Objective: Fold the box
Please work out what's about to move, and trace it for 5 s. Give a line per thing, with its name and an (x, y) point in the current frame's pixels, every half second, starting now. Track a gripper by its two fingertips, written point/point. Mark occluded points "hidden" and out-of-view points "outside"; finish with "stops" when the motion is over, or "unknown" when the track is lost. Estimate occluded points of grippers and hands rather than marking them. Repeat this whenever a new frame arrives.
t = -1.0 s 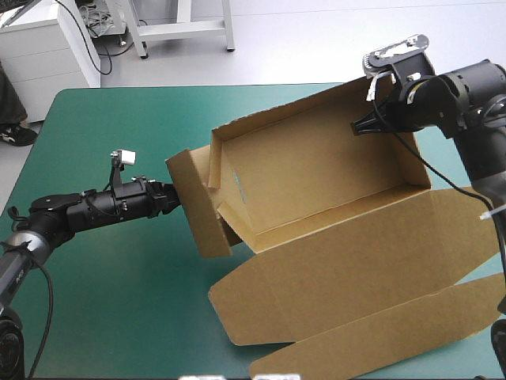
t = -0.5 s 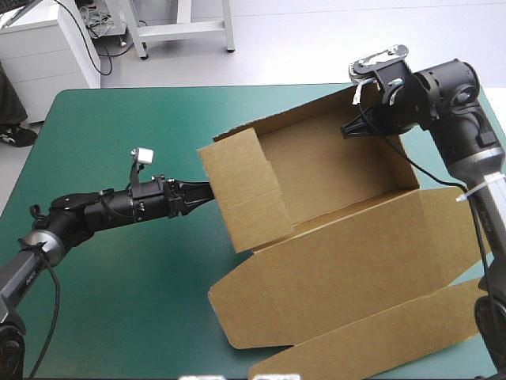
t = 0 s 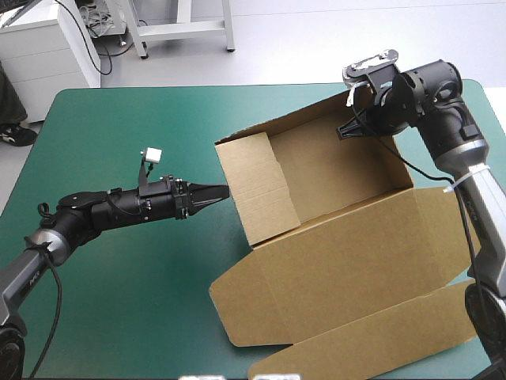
brown cardboard box: (340, 241) (333, 241) (322, 239) (295, 243) (265, 255) (263, 258) (263, 259) (273, 258) stops
left gripper: (229, 188)/(229, 194) (227, 171)/(228, 177) (231, 169)/(232, 175) (210, 170)/(212, 175) (183, 176)/(193, 176) (191, 177)/(200, 177) (190, 178)/(203, 178) (186, 185)/(211, 188) (180, 168)/(208, 170) (156, 161)/(182, 162) (131, 221)/(146, 223)
right gripper: (378, 134)/(387, 131) (371, 136)/(380, 133) (358, 134)/(366, 131) (336, 141)/(345, 139) (315, 160)/(324, 158) (313, 169)/(322, 167) (311, 171)/(324, 169) (304, 173)/(331, 167) (309, 156)/(336, 151) (314, 146)/(339, 142) (313, 156)/(332, 153)

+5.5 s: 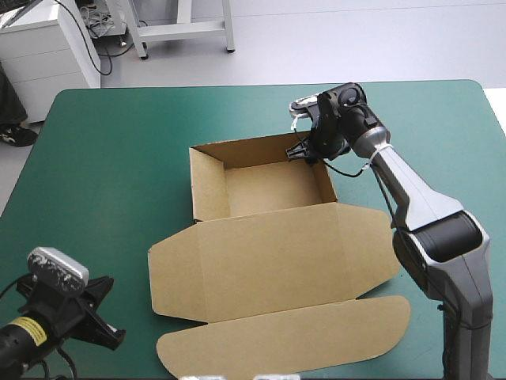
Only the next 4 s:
brown cardboard box: (273, 258) (325, 229) (378, 199) (421, 191) (417, 190) stops
left gripper: (106, 278)/(111, 282) (107, 283)/(112, 287) (107, 288)/(113, 292) (108, 291)/(113, 294) (108, 291)/(113, 294) (108, 291)/(113, 294) (109, 290)/(114, 294) (113, 287)/(119, 291) (115, 286)/(121, 290)
right gripper: (312, 165)/(325, 163) (384, 167)/(394, 167) (456, 169)/(464, 171) (504, 172)/(504, 177) (504, 172)/(504, 183) outside (443, 139)/(462, 137) (439, 229)/(451, 227) (437, 279)/(444, 276)

